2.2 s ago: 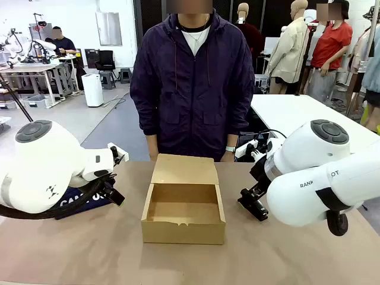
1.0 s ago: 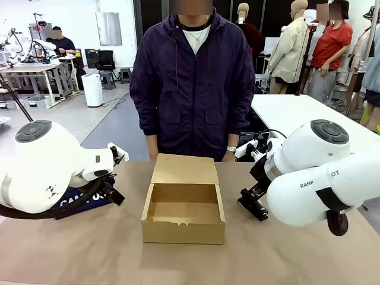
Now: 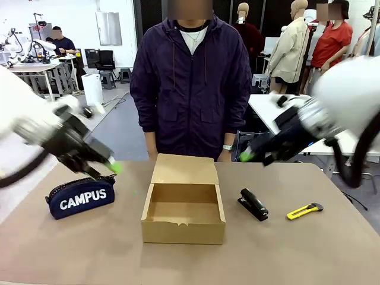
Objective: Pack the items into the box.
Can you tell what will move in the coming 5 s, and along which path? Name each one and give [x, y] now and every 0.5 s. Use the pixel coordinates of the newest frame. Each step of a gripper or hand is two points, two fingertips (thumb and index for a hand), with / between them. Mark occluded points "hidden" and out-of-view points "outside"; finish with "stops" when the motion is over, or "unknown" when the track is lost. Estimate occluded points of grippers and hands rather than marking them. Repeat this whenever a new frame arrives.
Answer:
hand on the left: [158, 163]/[155, 169] [158, 163]/[155, 169] [158, 162]/[155, 168] [158, 163]/[155, 169] [152, 163]/[149, 169] [150, 162]/[147, 168] [150, 162]/[147, 168] [155, 163]/[152, 168] stops
hand on the right: [217, 163]/[221, 170] [217, 162]/[220, 169] [206, 151]/[205, 157] [225, 157]/[234, 167] [231, 166]/[244, 178] [230, 166]/[242, 178] [228, 165]/[240, 177] [218, 152]/[219, 157] [225, 160]/[227, 166] [222, 163]/[225, 169] [224, 163]/[227, 170]
robot's left gripper: [118, 170]/[100, 176] outside outside outside stops
robot's right gripper: [264, 165]/[244, 158] [360, 146]/[354, 118] outside outside outside outside [301, 170]/[277, 159] [283, 168]/[260, 175] [282, 171]/[259, 178] [272, 188]/[249, 191] [264, 189]/[246, 197]

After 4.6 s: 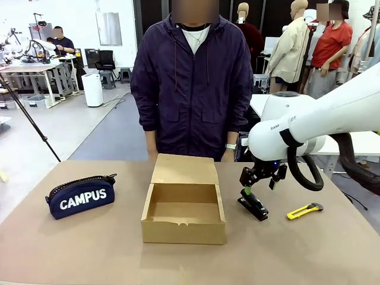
black stapler: [253, 205] [253, 205] [253, 205] [253, 205] [254, 205] [254, 204] [264, 187] [273, 169] [251, 173] [204, 178] [184, 191]
robot's right gripper: [272, 189]/[248, 192] [262, 189]/[245, 199] [259, 188]/[245, 200] [263, 201]/[249, 213] [261, 204]/[252, 211] [260, 207]/[255, 211] [268, 189]/[263, 193] [279, 173]/[272, 176] [266, 168]/[260, 172] [200, 172]/[197, 178] [189, 191]/[188, 198]

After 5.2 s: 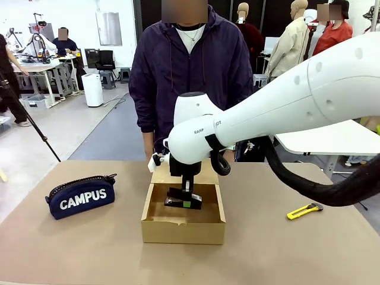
black stapler: [183, 199] [187, 205] [189, 215] stops
hand on the left: [156, 163]/[153, 169] [157, 163]/[154, 169] [157, 164]/[154, 170] [158, 164]/[155, 170] [158, 164]/[155, 170] [159, 164]/[156, 170] [162, 162]/[159, 169] [174, 153]/[171, 158] [148, 141]/[136, 144] [121, 148]/[102, 156] [119, 156]/[99, 169]
hand on the right: [221, 163]/[224, 169] [222, 163]/[225, 170] [223, 164]/[226, 170] [225, 165]/[228, 171] [225, 166]/[228, 173] [226, 167]/[229, 173] [228, 166]/[231, 173] [232, 166]/[235, 173] [227, 165]/[230, 172] [218, 163]/[221, 170] [214, 162]/[217, 169]
robot's right gripper: [188, 199]/[187, 205] [192, 206]/[191, 212] [191, 197]/[189, 211] [195, 177]/[190, 194] [218, 150]/[202, 156] [290, 150]/[279, 133] [332, 152]/[335, 125] stops

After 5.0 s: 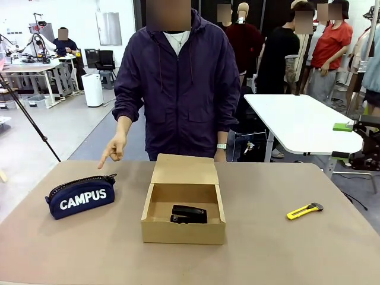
hand on the left: [119, 156]/[99, 169] [118, 155]/[98, 167] [119, 154]/[100, 163] [143, 153]/[136, 159] [156, 159]/[152, 165] [157, 161]/[153, 167] [158, 163]/[154, 169] stops
hand on the right: [214, 162]/[217, 169] [214, 163]/[217, 169] [213, 162]/[217, 169] [214, 163]/[217, 170] [215, 164]/[218, 171] [217, 164]/[220, 171] [220, 164]/[223, 171] [220, 166]/[223, 172] stops
robot's left gripper: outside outside [68, 136]/[48, 156] [76, 161]/[48, 161] [82, 159]/[55, 161] [89, 170]/[64, 173] [93, 167]/[75, 164] [75, 178]/[76, 168] [75, 178]/[76, 168] [79, 184]/[80, 170] [81, 201]/[84, 186]

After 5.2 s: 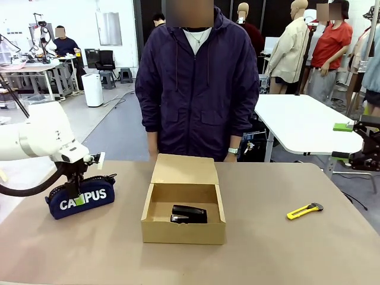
navy CAMPUS pencil case: [81, 197] [81, 197] [77, 192] [64, 173] [53, 155] [73, 150] [124, 142] [158, 152] [185, 170] [190, 193] [187, 207]
hand on the right: [223, 166]/[226, 173] [223, 166]/[226, 173] [223, 166]/[226, 173] [223, 166]/[226, 173] [225, 165]/[228, 172] [228, 165]/[231, 172] [232, 166]/[235, 173] [227, 166]/[230, 173] [220, 166]/[223, 172] [217, 165]/[220, 171] [216, 164]/[219, 170]
robot's left gripper: [80, 205]/[84, 190] [80, 204]/[83, 197] [81, 201]/[82, 200] [66, 178]/[67, 177] [55, 159]/[55, 158] [63, 158]/[64, 157] [126, 145]/[126, 144] [164, 156]/[164, 155] [185, 170]/[186, 168] [191, 198]/[191, 197] [186, 210]/[186, 208]

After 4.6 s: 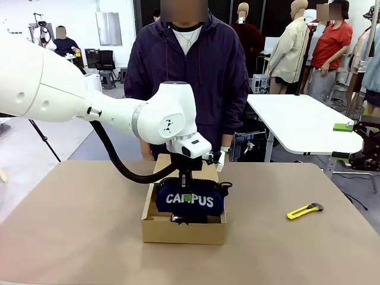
navy CAMPUS pencil case: [190, 197] [186, 209] stops
hand on the right: [216, 164]/[220, 171] [216, 163]/[219, 170] [216, 163]/[220, 169] [218, 163]/[221, 169] [219, 163]/[222, 169] [219, 163]/[222, 170] [219, 164]/[222, 170] [219, 163]/[222, 169] [217, 159]/[220, 165] [251, 133]/[259, 142] [270, 173]/[291, 185]
robot's left gripper: [190, 199]/[190, 197] [186, 211]/[186, 210] [185, 214]/[186, 210] [181, 207]/[183, 196] [181, 188]/[185, 174] [146, 141]/[146, 137] [54, 139]/[55, 152] [62, 136]/[63, 149] [60, 137]/[60, 150] stops

